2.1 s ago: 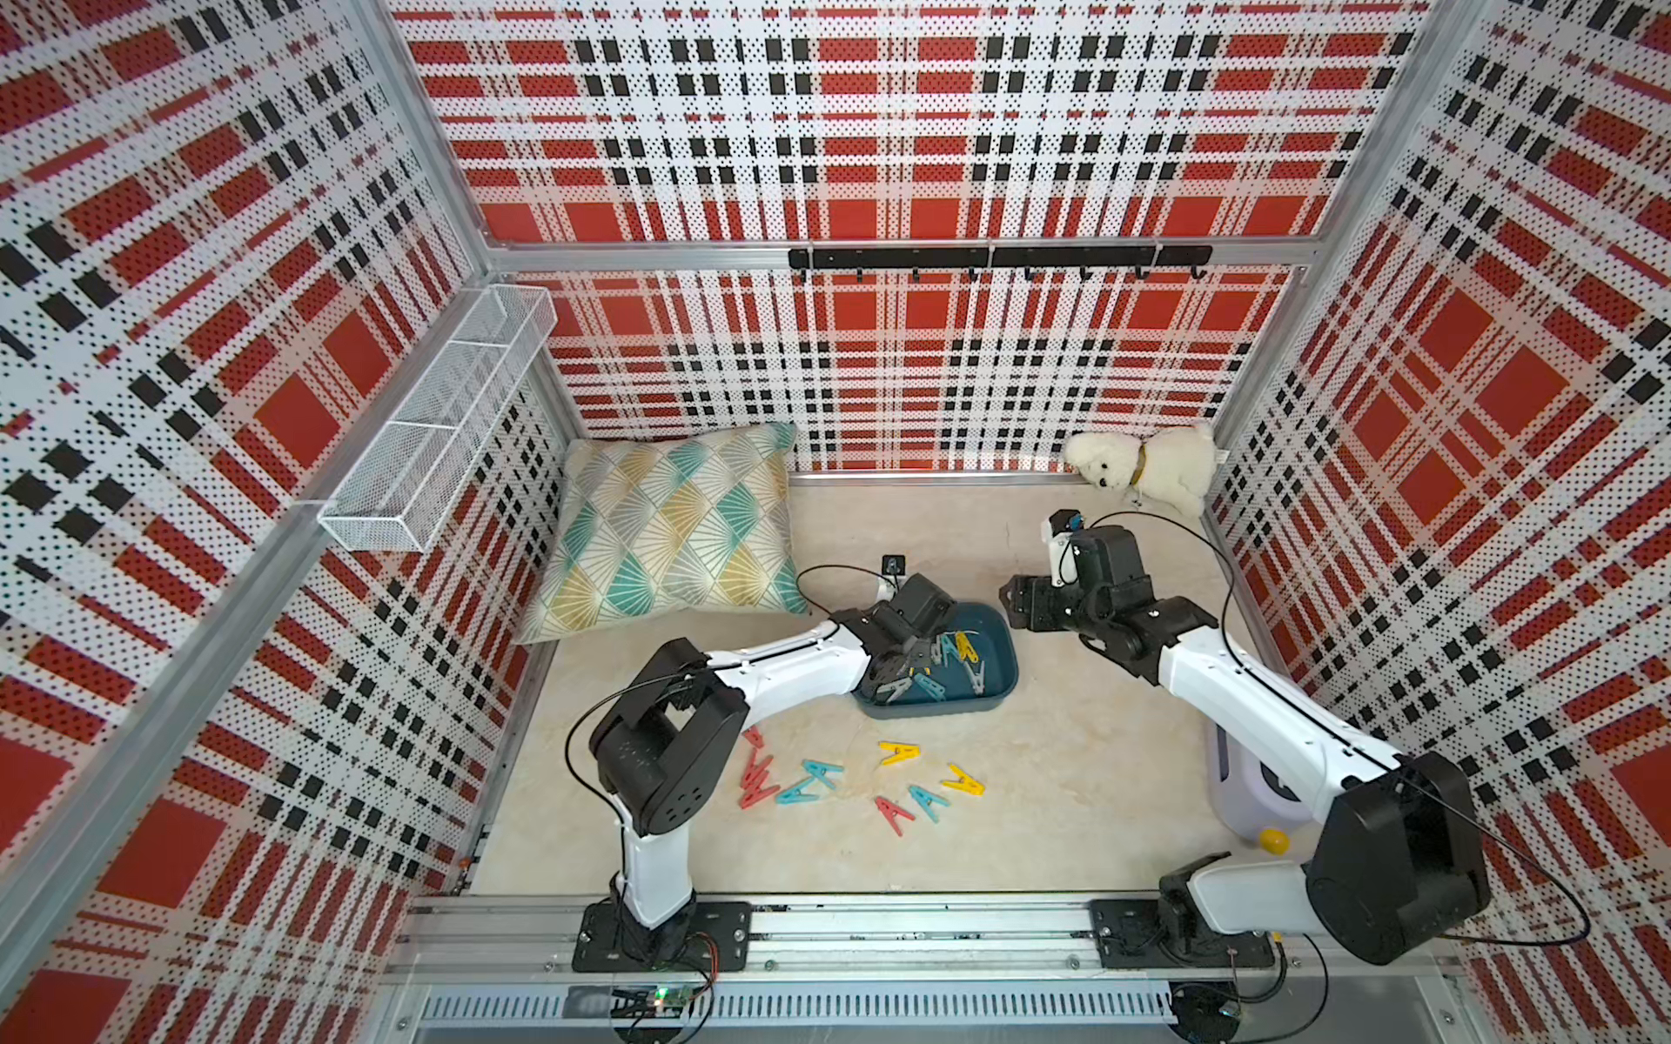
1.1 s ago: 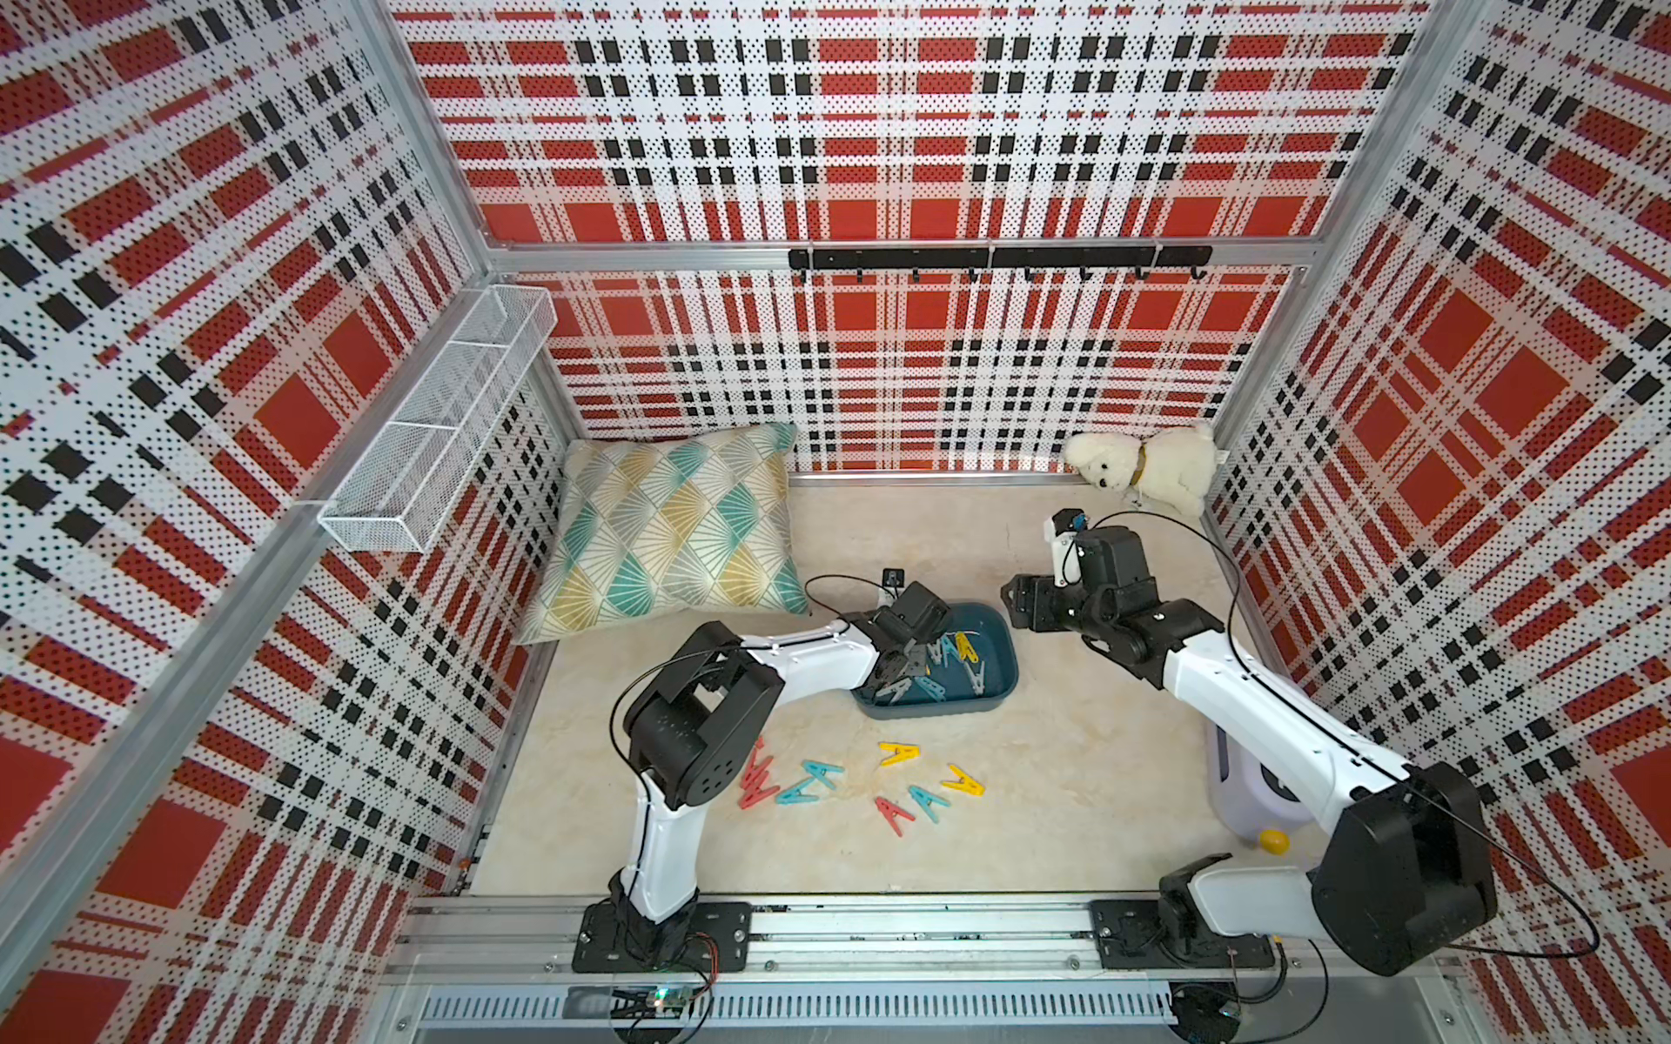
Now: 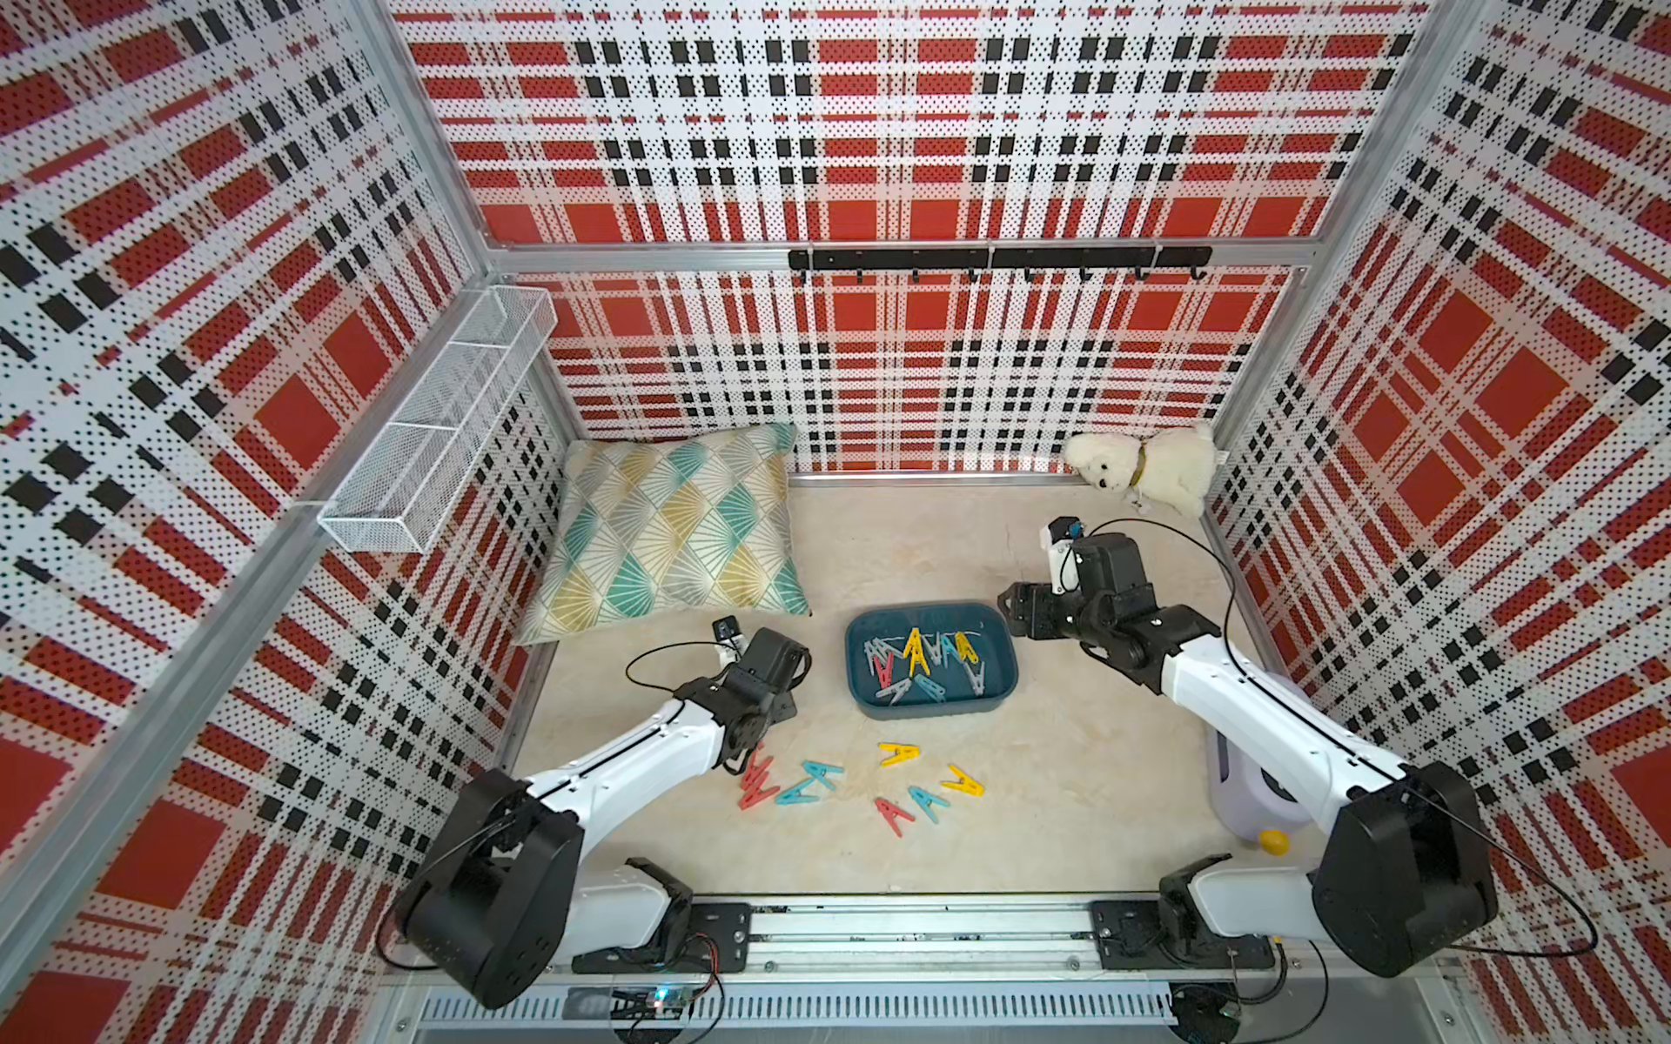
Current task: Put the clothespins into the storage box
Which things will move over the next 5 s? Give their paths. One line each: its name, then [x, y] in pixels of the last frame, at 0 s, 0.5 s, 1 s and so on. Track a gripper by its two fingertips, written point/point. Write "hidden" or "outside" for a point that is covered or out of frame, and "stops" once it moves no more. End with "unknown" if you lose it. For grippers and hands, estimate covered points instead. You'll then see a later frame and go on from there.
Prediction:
red clothespin: [755, 741] hidden hidden hidden hidden hidden hidden [943, 650] stops
robot's left gripper: [749, 700]/[767, 693] [743, 723]/[760, 717] [754, 716]/[757, 715] [829, 612]/[832, 611] [920, 615]/[924, 615] [948, 631]/[951, 631] [945, 627]/[958, 627] [838, 624]/[853, 621] [760, 731]/[776, 725] [747, 752]/[764, 744] [743, 755]/[760, 747]

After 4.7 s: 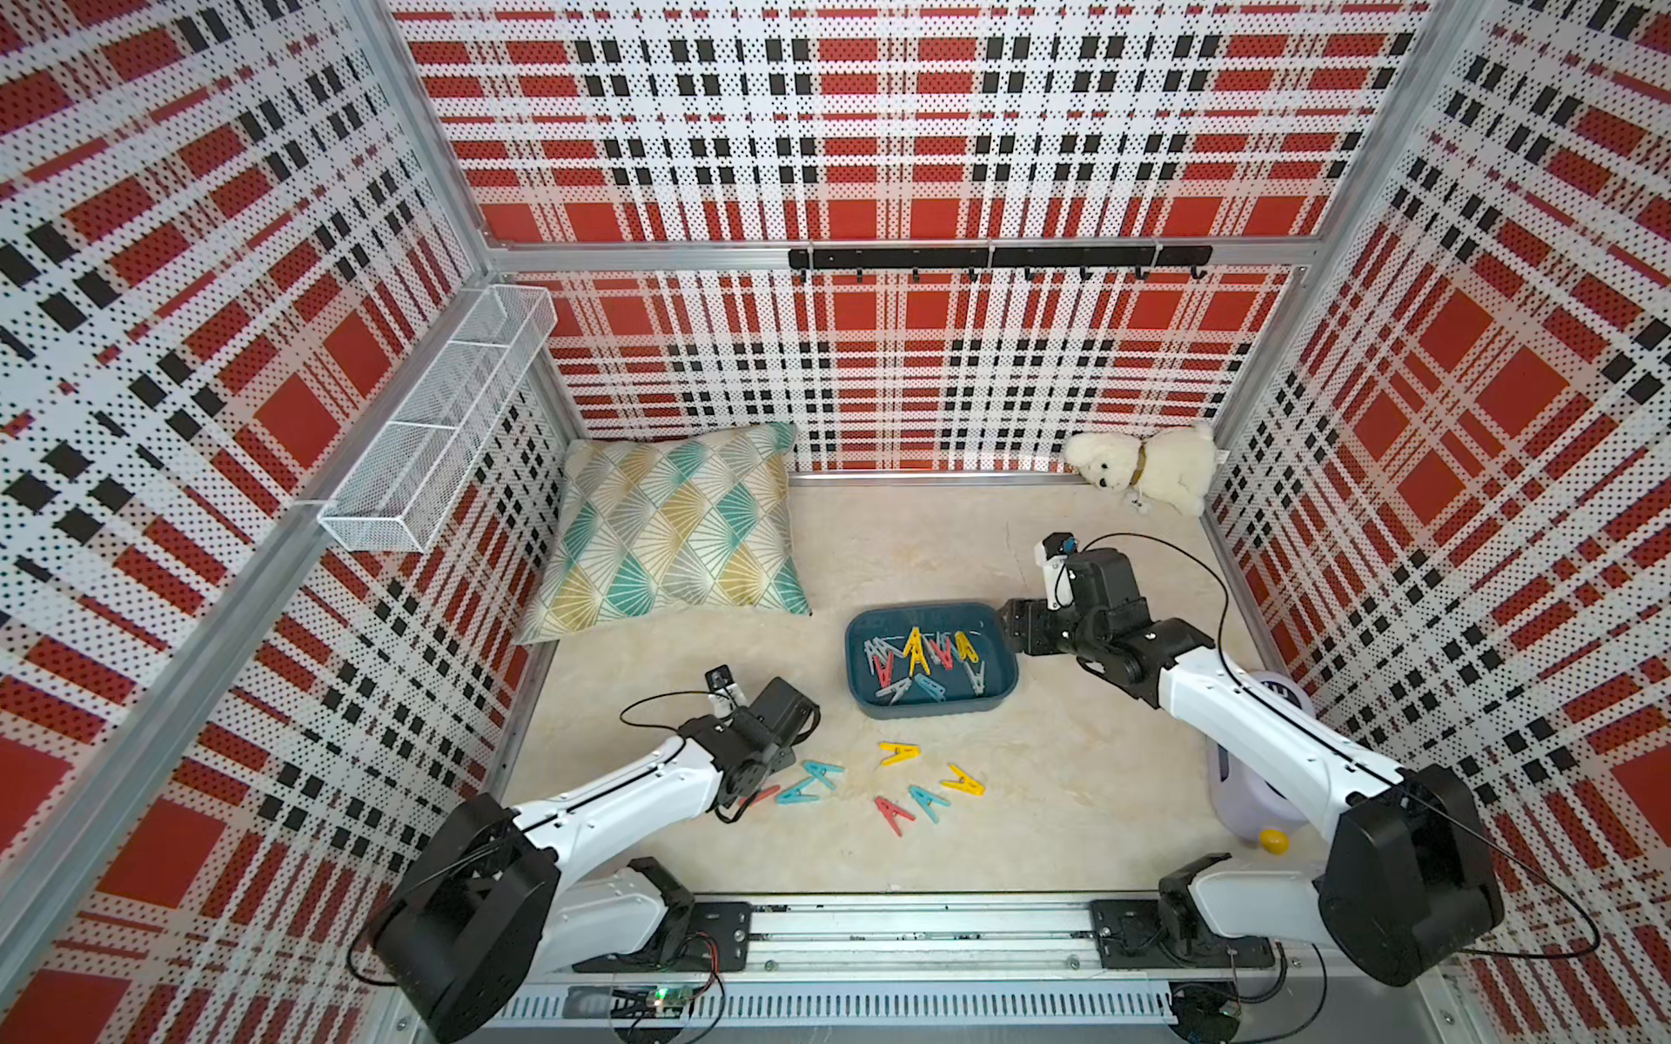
robot's left gripper: [745, 753]/[762, 745] [743, 758]/[759, 750] [738, 768]/[752, 762] [738, 755]/[743, 752] [774, 663]/[778, 661] [883, 620]/[887, 619] [873, 638]/[877, 637] [870, 633]/[880, 631] [879, 605]/[894, 603] [785, 691]/[801, 687] [775, 759]/[793, 753]

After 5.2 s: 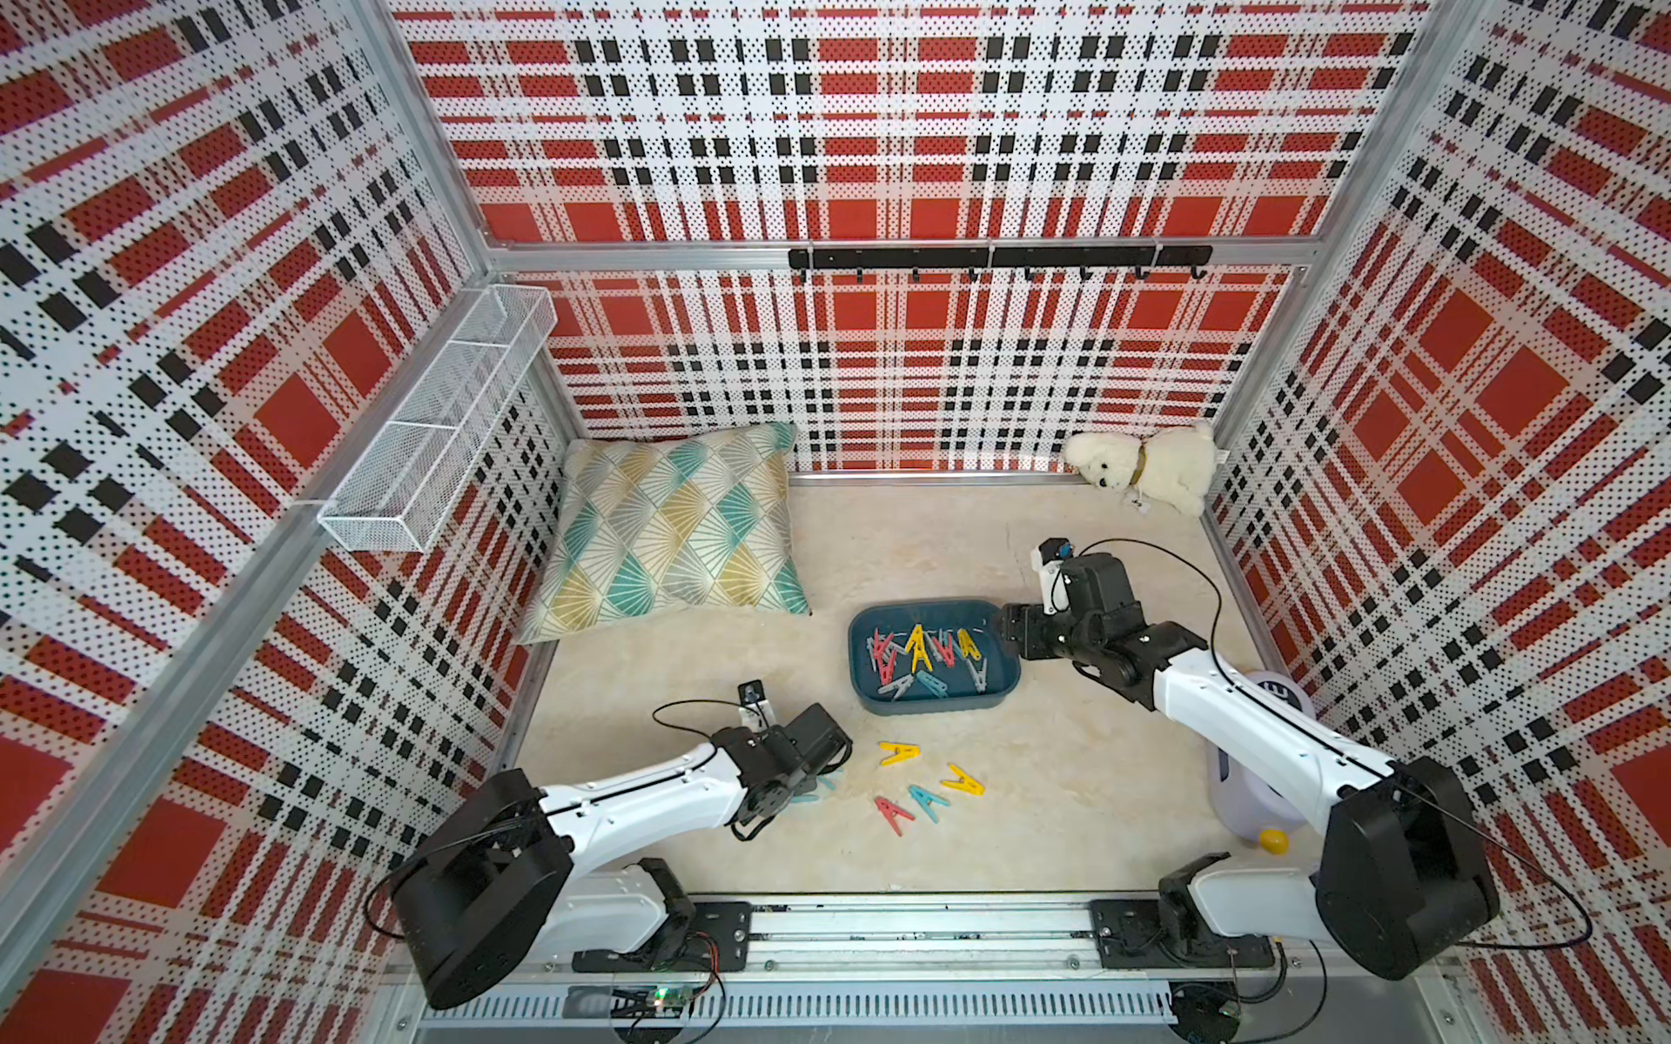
robot's left gripper: [764, 771]/[783, 765] [753, 785]/[774, 778] [751, 790]/[768, 785] [757, 788]/[765, 786] [748, 748]/[753, 747] [867, 614]/[871, 613] [900, 625]/[905, 625] [894, 628]/[906, 627] [878, 610]/[894, 608] [825, 707]/[841, 704] [830, 776]/[846, 777]

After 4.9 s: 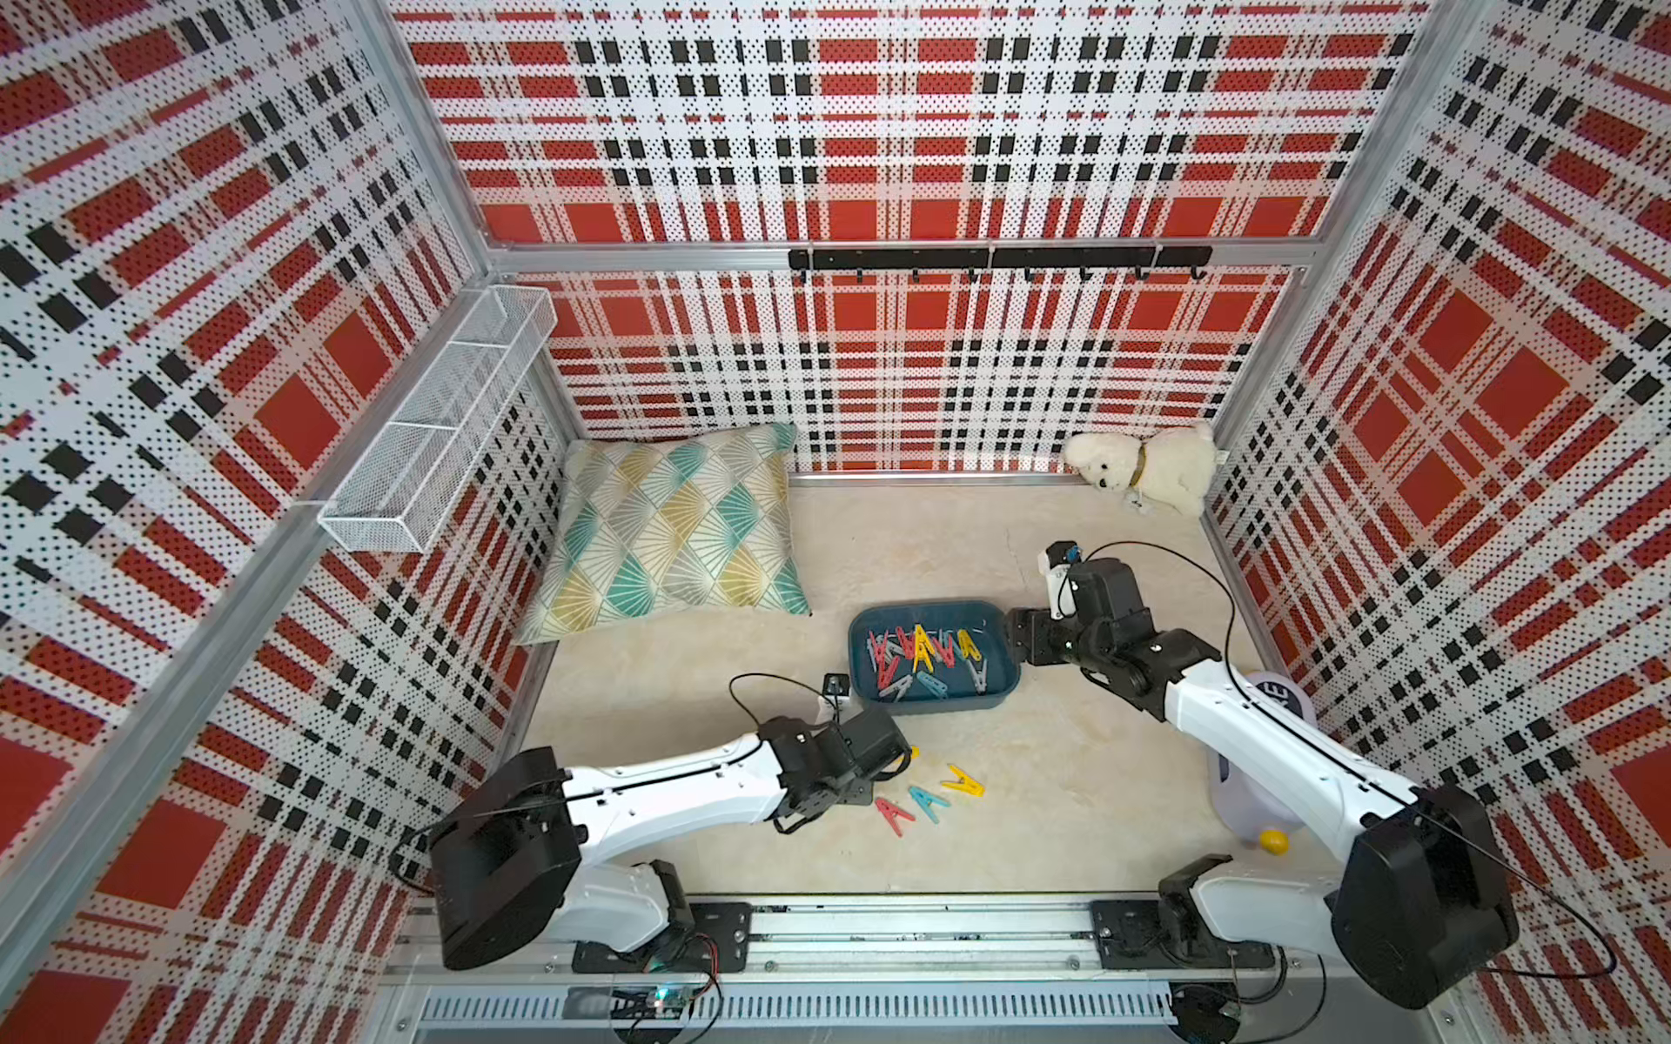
robot's left gripper: [833, 768]/[849, 769] [797, 778]/[815, 777] [784, 782]/[804, 780] [791, 778]/[811, 778] [795, 782]/[815, 782] [794, 784]/[814, 784] [796, 780]/[816, 781] [800, 786]/[818, 787] [804, 792]/[815, 793] [810, 769]/[814, 769] [848, 637]/[853, 636]

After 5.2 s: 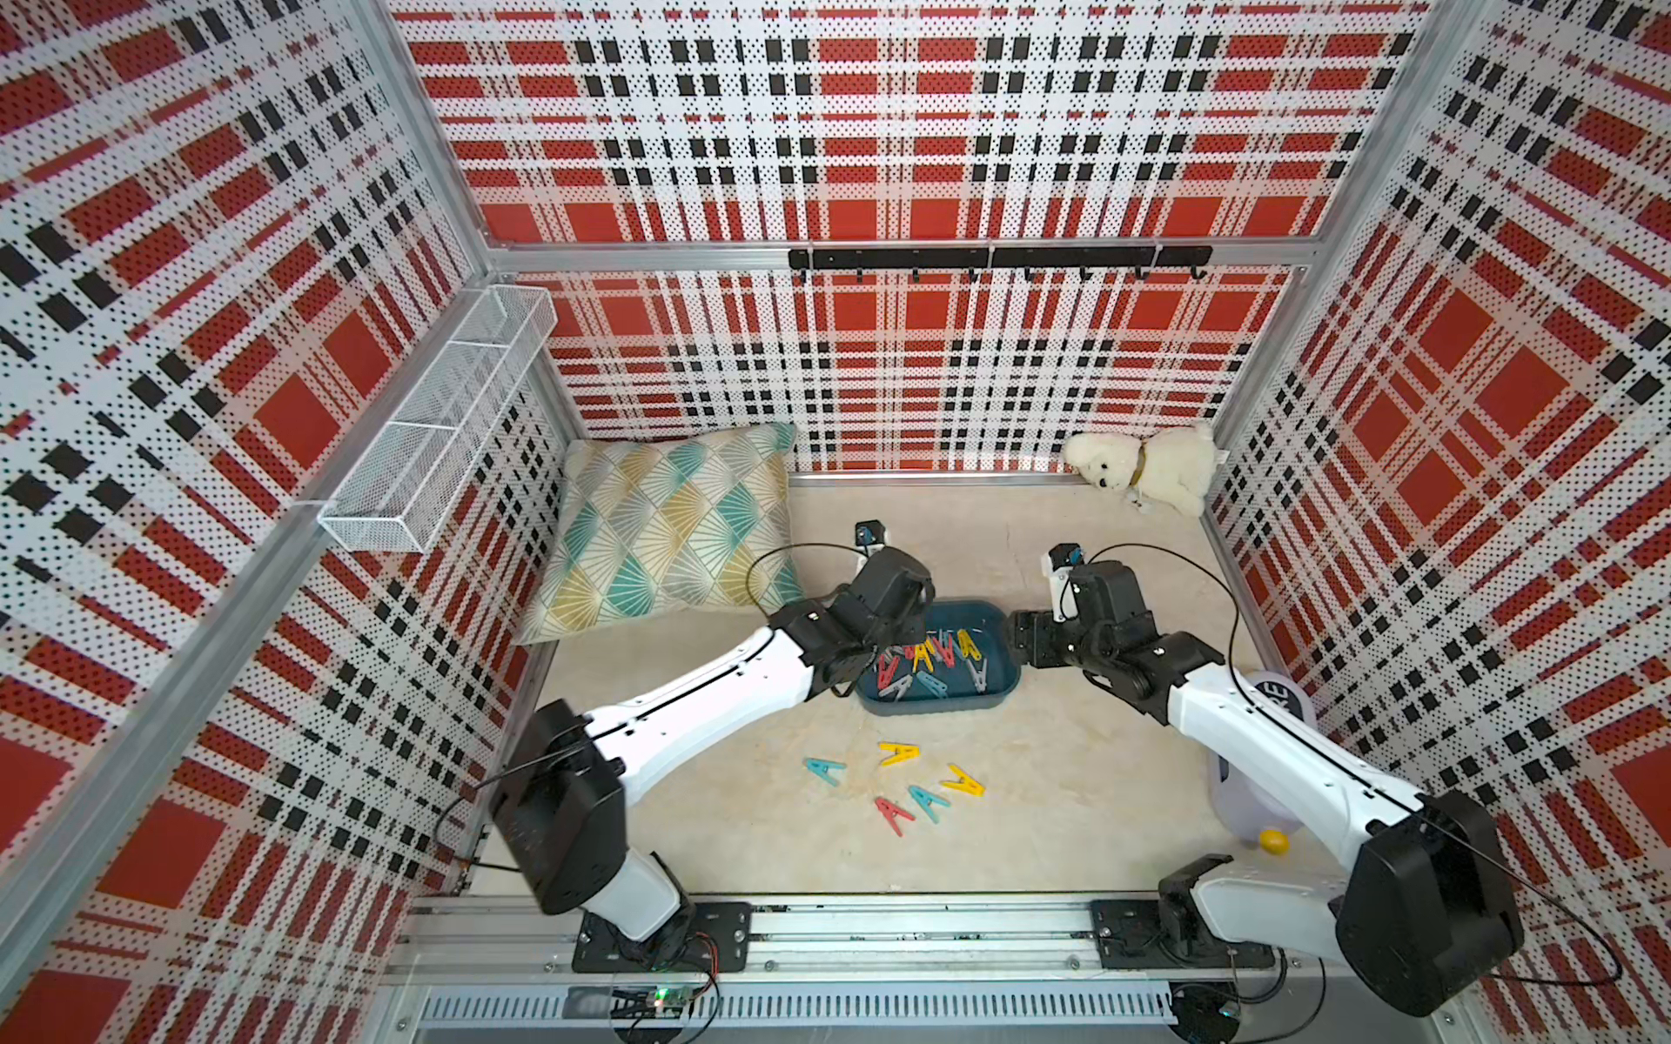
robot's left gripper: [900, 604]/[904, 604] [946, 621]/[950, 621] [896, 635]/[900, 634] [888, 651]/[893, 651] [889, 637]/[904, 638] [856, 610]/[873, 610] [821, 740]/[838, 743] [821, 765]/[839, 770] [815, 761]/[838, 769] [814, 750]/[838, 758] [823, 744]/[846, 753]

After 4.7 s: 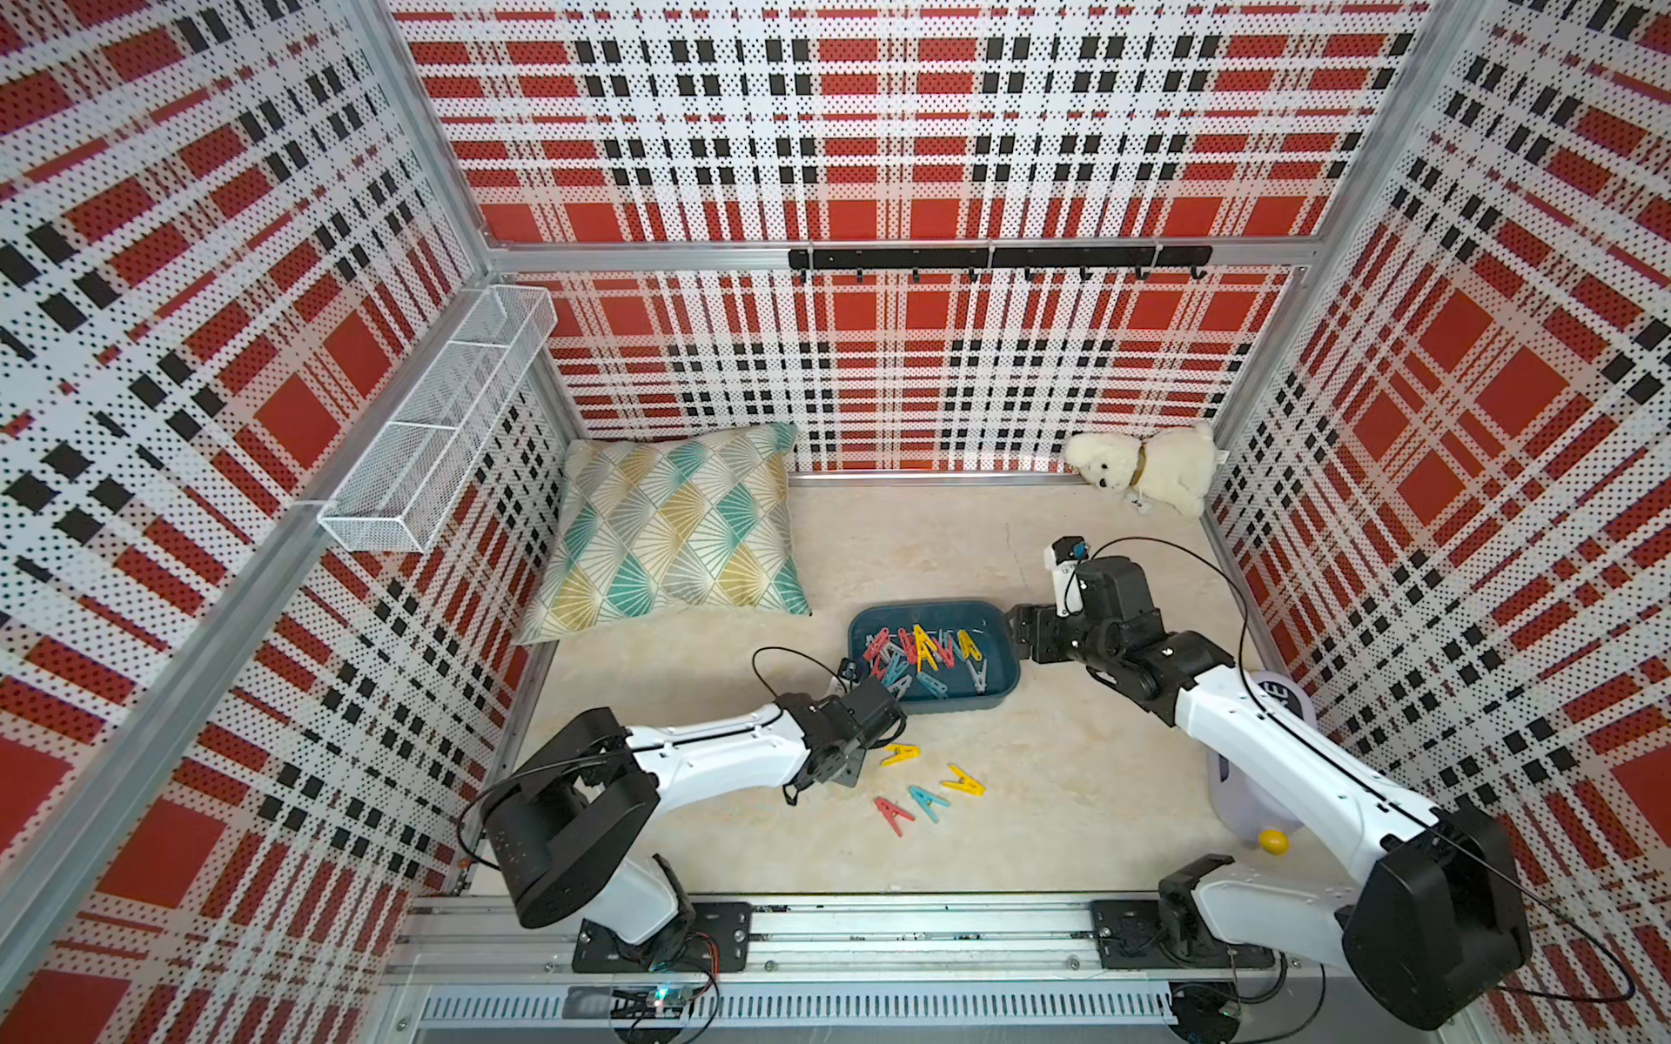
robot's left gripper: [815, 744]/[838, 752] [825, 746]/[847, 753] [832, 753]/[847, 758] [844, 757]/[849, 759] [893, 677]/[899, 678] [920, 632]/[924, 633] [906, 634]/[914, 635] [906, 614]/[925, 615] [896, 693]/[916, 700] [872, 752]/[891, 760] [873, 763]/[892, 772]

